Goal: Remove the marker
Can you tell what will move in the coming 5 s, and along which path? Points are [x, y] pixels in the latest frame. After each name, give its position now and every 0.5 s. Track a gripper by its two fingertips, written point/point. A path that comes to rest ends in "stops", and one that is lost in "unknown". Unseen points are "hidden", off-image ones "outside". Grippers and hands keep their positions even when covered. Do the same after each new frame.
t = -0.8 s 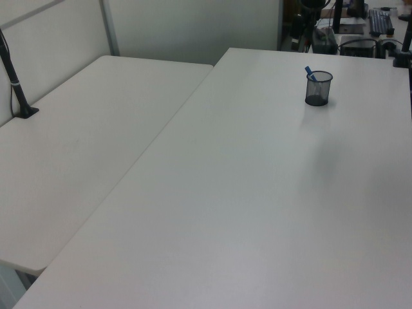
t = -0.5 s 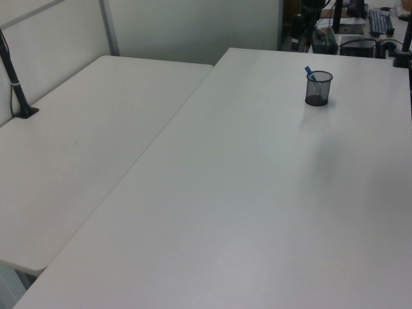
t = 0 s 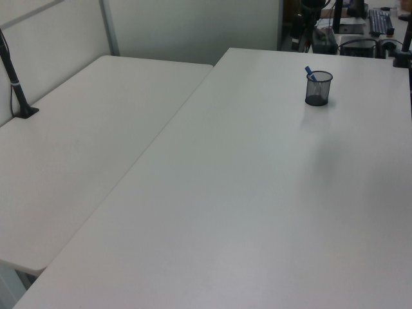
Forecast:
blue and white marker: [315, 83] [315, 83] [315, 83] [315, 83] [323, 84] [321, 83] [321, 82] [321, 82] [321, 82] [324, 81] [315, 49]
gripper: [308, 39]/[296, 51] [326, 26]/[321, 41] [325, 46]/[319, 61] [312, 68]/[304, 77] [303, 61]/[303, 62] [312, 47]/[311, 49] [341, 52]/[324, 58] [348, 61]/[330, 67] [338, 69]/[323, 72] [330, 69]/[326, 70] [319, 35]/[315, 36]

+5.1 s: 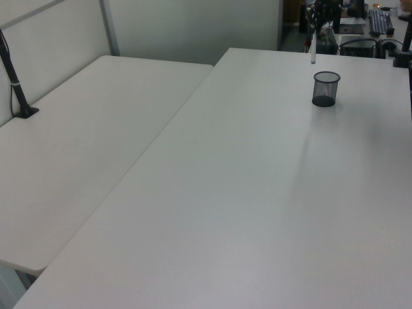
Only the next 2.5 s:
blue and white marker: [314, 45] [306, 65] [304, 113] [293, 138] stops
gripper: [318, 31]/[314, 32] [302, 50]/[300, 52] [298, 104]/[298, 106] [284, 134]/[283, 136] [284, 125]/[278, 136] [299, 54]/[286, 68]

